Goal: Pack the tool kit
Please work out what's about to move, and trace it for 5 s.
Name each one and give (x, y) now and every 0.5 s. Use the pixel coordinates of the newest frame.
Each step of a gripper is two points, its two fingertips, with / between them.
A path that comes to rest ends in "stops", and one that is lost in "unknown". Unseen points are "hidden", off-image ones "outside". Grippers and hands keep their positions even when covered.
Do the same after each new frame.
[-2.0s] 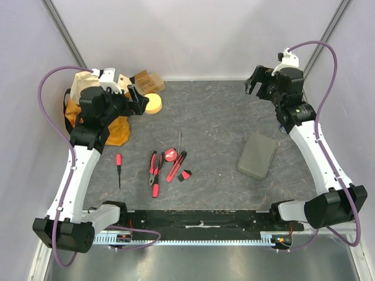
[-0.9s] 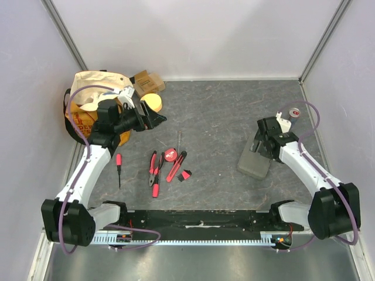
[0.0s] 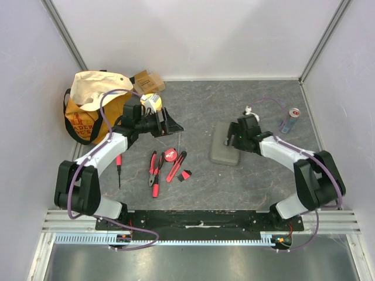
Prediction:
grey plastic tool case: (226, 143) (209, 142) stops
robot's left gripper: (173, 132)/(183, 129) (184, 131)/(195, 128) (195, 138)/(202, 138) (195, 141)/(201, 140) stops
robot's right gripper: (226, 143)/(240, 147) (211, 138)/(226, 142) (221, 138)/(226, 140) (223, 139)/(225, 140) (226, 142)/(227, 142) (225, 140)/(226, 141) (223, 142)/(225, 142) (225, 140)/(226, 140) (249, 145)/(249, 146) (228, 136)/(238, 138) (222, 139)/(228, 139)

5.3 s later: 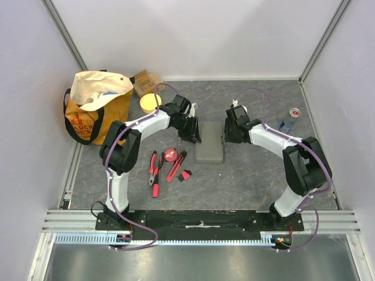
grey plastic tool case: (209, 142) (209, 142) (210, 143) (224, 137) (226, 138) (229, 138) (233, 135) (226, 137) stops
robot's left gripper: (195, 143)/(200, 142) (195, 143)/(200, 142) (192, 143)/(200, 142) (201, 132)/(210, 131) (203, 130)/(213, 129) (203, 136)/(212, 134) (198, 141)/(204, 140) (188, 136)/(195, 135) (194, 124)/(201, 123) (196, 141)/(199, 140) (184, 134)/(194, 133)
robot's right gripper: (224, 139)/(229, 140) (224, 141)/(227, 141) (225, 141)/(225, 141) (234, 123)/(234, 123) (235, 125)/(235, 125) (233, 125)/(233, 125) (247, 128)/(249, 128) (249, 137)/(262, 141) (240, 128)/(249, 130) (233, 145)/(237, 146) (229, 133)/(236, 134)

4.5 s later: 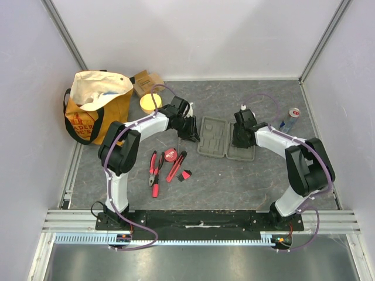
red and black pliers: (155, 167) (155, 167) (155, 167) (155, 167) (152, 161) (160, 145) (179, 130) (196, 130) (207, 130) (210, 134) (208, 135)
red-handled screwdriver: (156, 180) (156, 180) (156, 180) (157, 180) (163, 180) stops
robot's left gripper: (196, 141)/(199, 141) (184, 133)/(194, 133) (149, 155)/(158, 153) (151, 163)/(156, 161) (152, 163)/(152, 163) (148, 140)/(148, 140) (178, 122)/(178, 122) (192, 124)/(192, 124) (205, 126)/(205, 126) (208, 130)/(208, 130) (204, 130)/(206, 130)
robot's right gripper: (233, 145)/(237, 146) (229, 132)/(236, 133) (221, 129)/(228, 129) (220, 130)/(228, 131) (220, 131)/(228, 132) (220, 132)/(226, 132) (201, 131)/(203, 131) (202, 132)/(202, 132) (232, 136)/(233, 136) (237, 135)/(238, 135) (238, 135)/(239, 135)

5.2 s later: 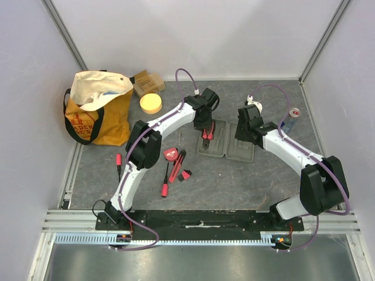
red utility knife: (177, 166) (177, 166) (177, 166) (177, 166) (177, 166) (177, 166) (177, 166) (177, 166) (178, 166) (180, 167) (187, 155)
robot's left gripper: (203, 130)/(208, 130) (205, 129)/(206, 129) (206, 126)/(206, 126) (205, 127)/(205, 127) (199, 117)/(204, 116) (167, 114)/(174, 112) (130, 122)/(140, 118) (126, 132)/(137, 128) (127, 134)/(137, 131) (129, 135)/(140, 132) (133, 135)/(144, 132)
robot's right gripper: (238, 135)/(239, 135) (228, 133)/(230, 133) (221, 132)/(222, 132) (220, 132)/(221, 132) (219, 127)/(224, 128) (200, 133)/(212, 133) (177, 159)/(192, 156) (174, 164)/(185, 163) (176, 164)/(184, 163) (180, 164)/(183, 164) (187, 147)/(189, 147)

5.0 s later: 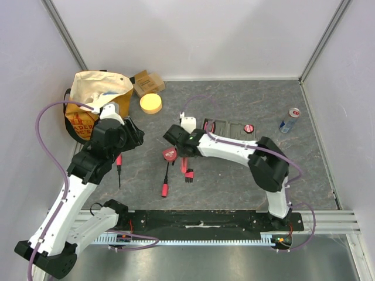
red utility knife: (184, 156) (215, 145) (232, 139) stops
robot's left gripper: (132, 135)/(143, 132) (146, 131)/(156, 128) (157, 128)/(166, 126) (158, 127)/(167, 124) (158, 125)/(167, 123) (159, 125)/(168, 122) (162, 128)/(171, 126) (164, 129)/(173, 127) stops
robot's right gripper: (184, 151)/(187, 151) (227, 132)/(229, 133) (233, 137)/(235, 138) (231, 136)/(237, 136) (232, 135)/(236, 136) (233, 135)/(236, 135) (236, 135)/(238, 135) (239, 138)/(240, 138) (234, 133)/(236, 133) (234, 136)/(234, 136) (234, 136)/(234, 136)

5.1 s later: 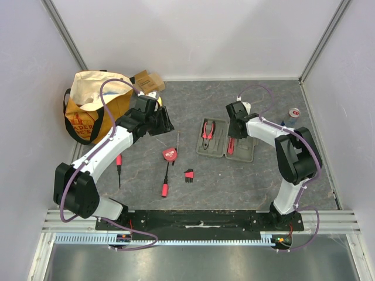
robot's left gripper: (165, 130)/(173, 128) (165, 130)/(173, 128) (159, 151)/(168, 149) (152, 162)/(162, 160) (130, 144)/(140, 140) (127, 147)/(138, 142) (127, 147)/(138, 142) (127, 147)/(138, 142) (127, 147)/(138, 142) (134, 150)/(145, 146) (156, 172)/(166, 170)
robot's right gripper: (234, 137)/(234, 137) (234, 136)/(235, 136) (230, 114)/(238, 115) (195, 132)/(209, 129) (164, 156)/(178, 148) (163, 160)/(176, 151) (165, 160)/(177, 152) (166, 159)/(175, 152) (162, 157)/(171, 150) (160, 161)/(173, 152) (180, 142)/(195, 138)

